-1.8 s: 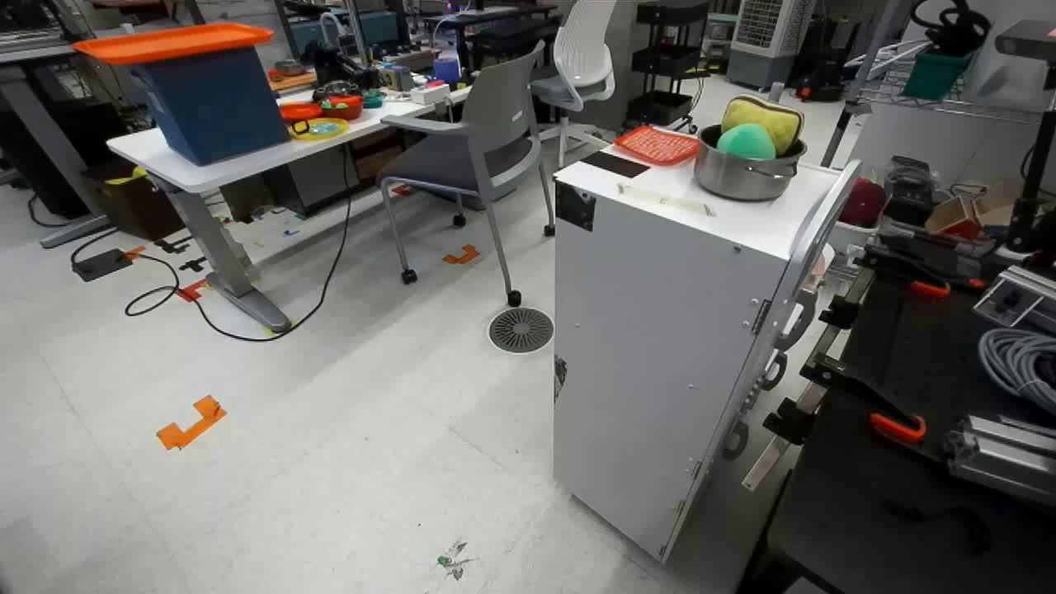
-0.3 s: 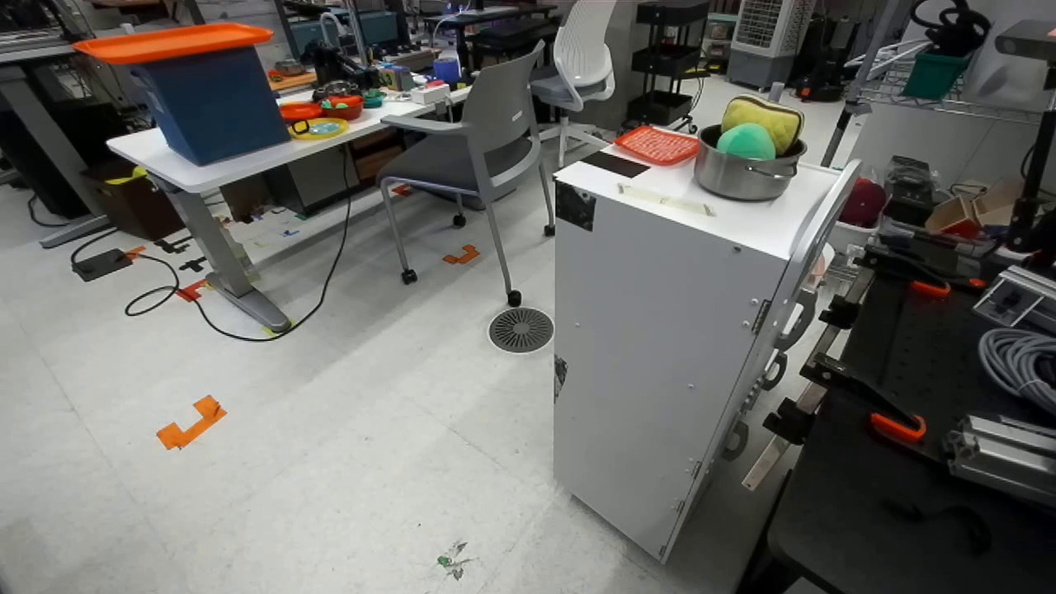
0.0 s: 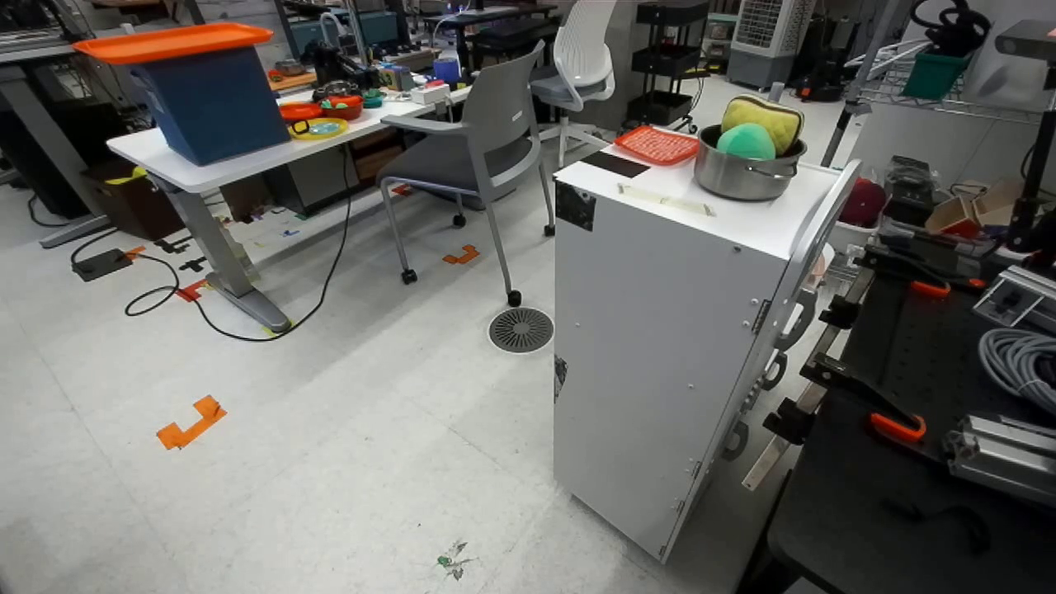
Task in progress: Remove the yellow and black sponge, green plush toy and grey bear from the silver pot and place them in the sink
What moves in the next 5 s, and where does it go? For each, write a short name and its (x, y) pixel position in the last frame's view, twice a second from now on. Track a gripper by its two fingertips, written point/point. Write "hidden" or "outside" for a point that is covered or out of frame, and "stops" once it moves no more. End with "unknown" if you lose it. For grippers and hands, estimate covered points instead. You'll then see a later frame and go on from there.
gripper: outside outside outside outside outside outside (822, 4)/(814, 11) (782, 42)/(783, 51) (786, 50)/(786, 68) (805, 65)/(790, 85) (808, 81)/(785, 100)

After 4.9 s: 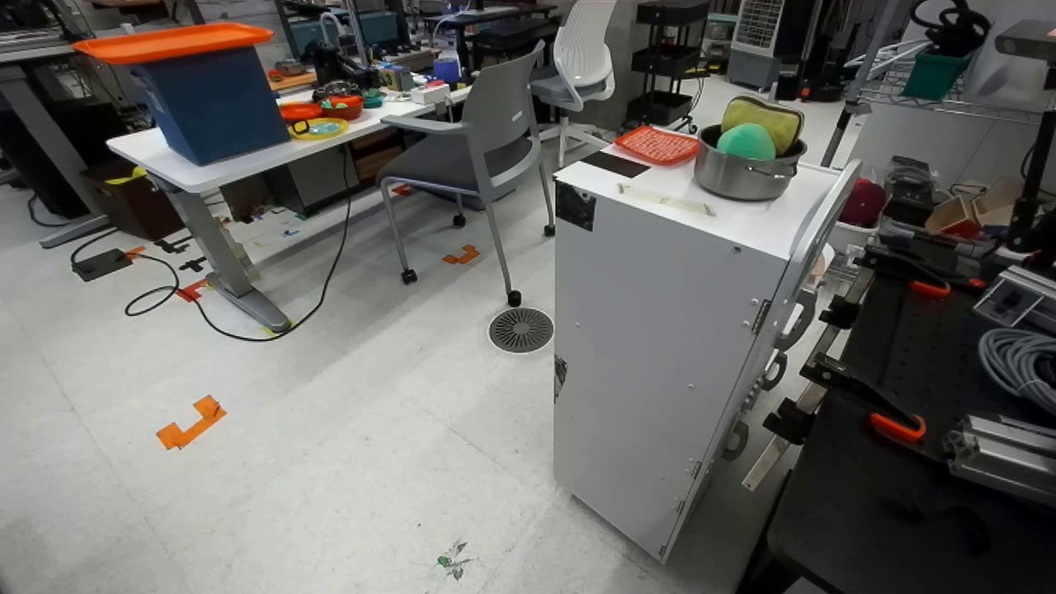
gripper: (810, 80)/(787, 100) (780, 74)/(755, 92) (750, 73)/(727, 82) (753, 86)/(732, 94) (776, 104)/(756, 115) (786, 99)/(763, 110) (789, 94)/(764, 105) (786, 97)/(763, 110) (781, 110)/(764, 122) (771, 117)/(766, 120) (766, 113)/(764, 115)

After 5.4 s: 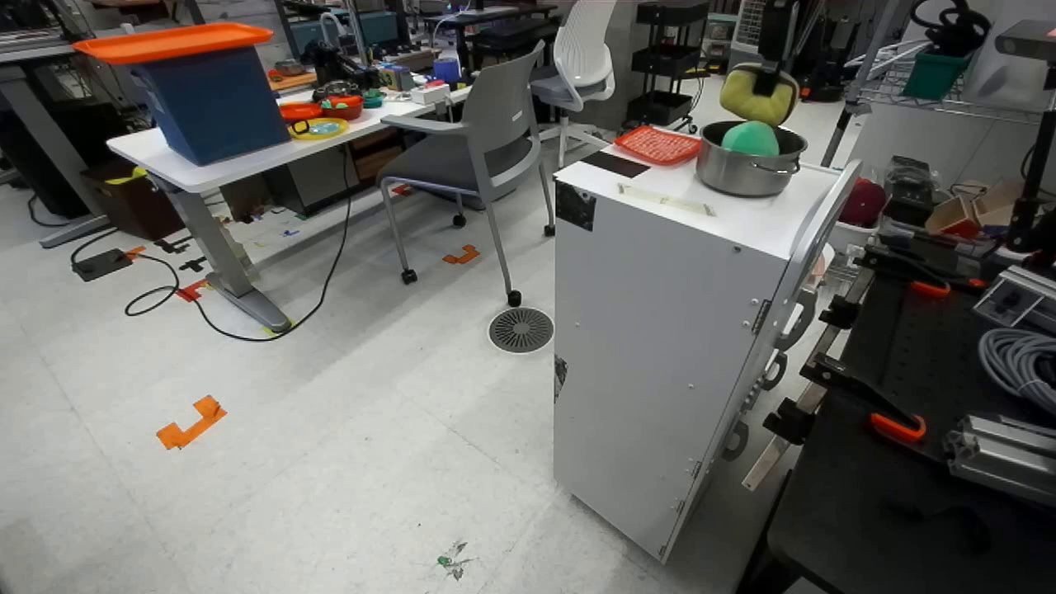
yellow and black sponge: (759, 96) (785, 78) (812, 61) (834, 60) (838, 58) (825, 63) (811, 48) (792, 41) hidden hidden hidden
gripper: (766, 93)/(763, 94) (786, 67)/(784, 69) (820, 60)/(816, 61) (848, 56)/(844, 58) (846, 51)/(843, 52) (835, 66)/(832, 67) (826, 49)/(822, 49) (798, 36)/(794, 37) (792, 50)/(778, 53) (805, 47)/(775, 54) (809, 52)/(778, 60)

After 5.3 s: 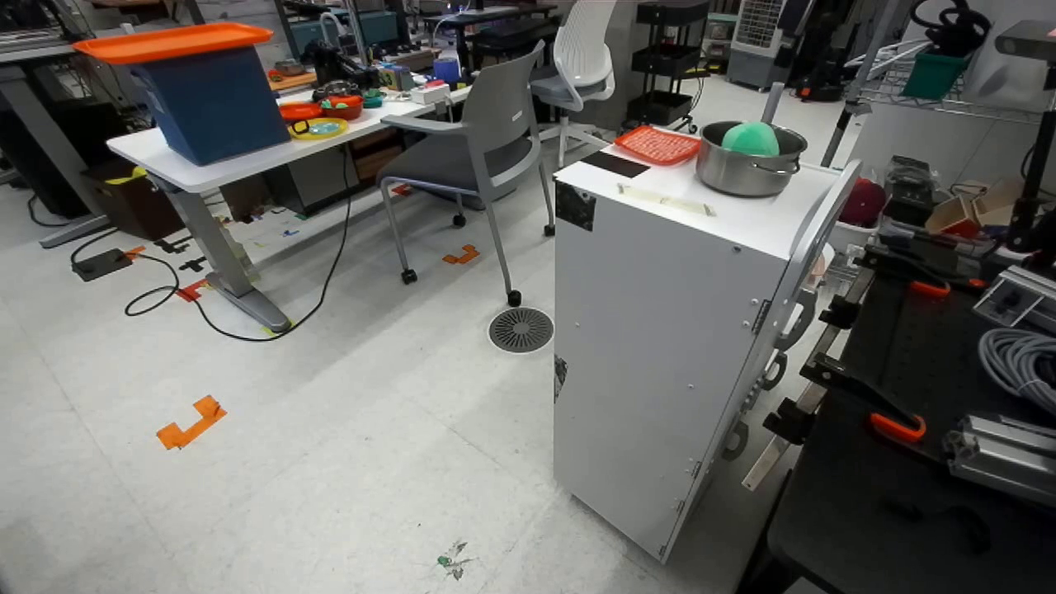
gripper: (813, 60)/(783, 68) (815, 22)/(790, 28) outside outside (787, 3)/(802, 15) (798, 24)/(803, 43) (803, 70)/(795, 91) (786, 69)/(770, 89) (769, 66)/(748, 85) (761, 81)/(743, 99) (762, 90)/(745, 109)

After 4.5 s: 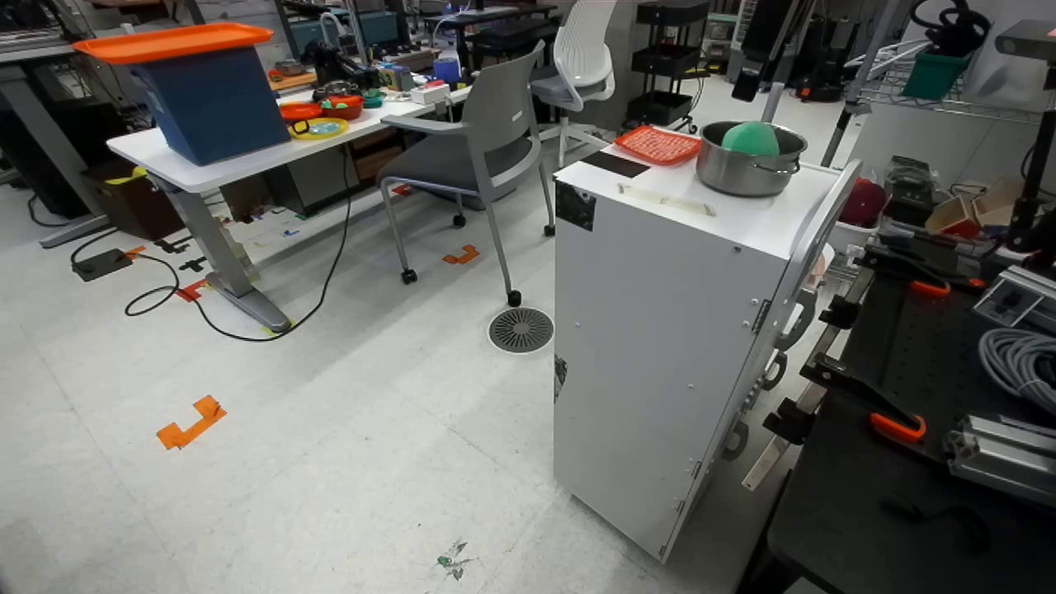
green plush toy: (749, 147) (749, 147) (749, 147) (749, 147) (748, 147) (748, 145) (763, 121) (778, 97) (793, 77) (814, 85) (834, 92)
gripper: (761, 81)/(743, 100) (763, 91)/(745, 110) (766, 110)/(749, 130) (767, 118)/(750, 139) (759, 133)/(750, 143) (754, 137)/(752, 139) (758, 124)/(756, 127) (775, 94)/(772, 97) (804, 62)/(800, 64) (836, 70)/(832, 73) (854, 85)/(849, 88)

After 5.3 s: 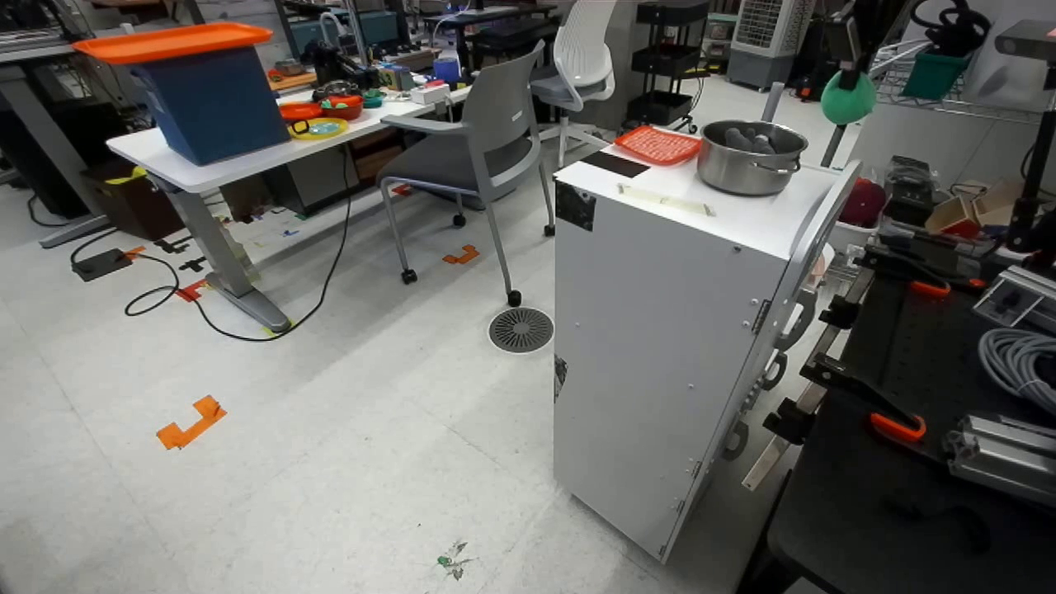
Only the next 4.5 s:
green plush toy: (848, 97) (833, 104) (801, 110) hidden hidden hidden hidden hidden hidden hidden
gripper: (855, 84)/(850, 87) (844, 89)/(839, 91) (808, 103)/(802, 104) (802, 100)/(782, 101) (814, 91)/(771, 91) (813, 89)/(771, 90) (807, 74)/(771, 72) (818, 23)/(787, 17) outside outside

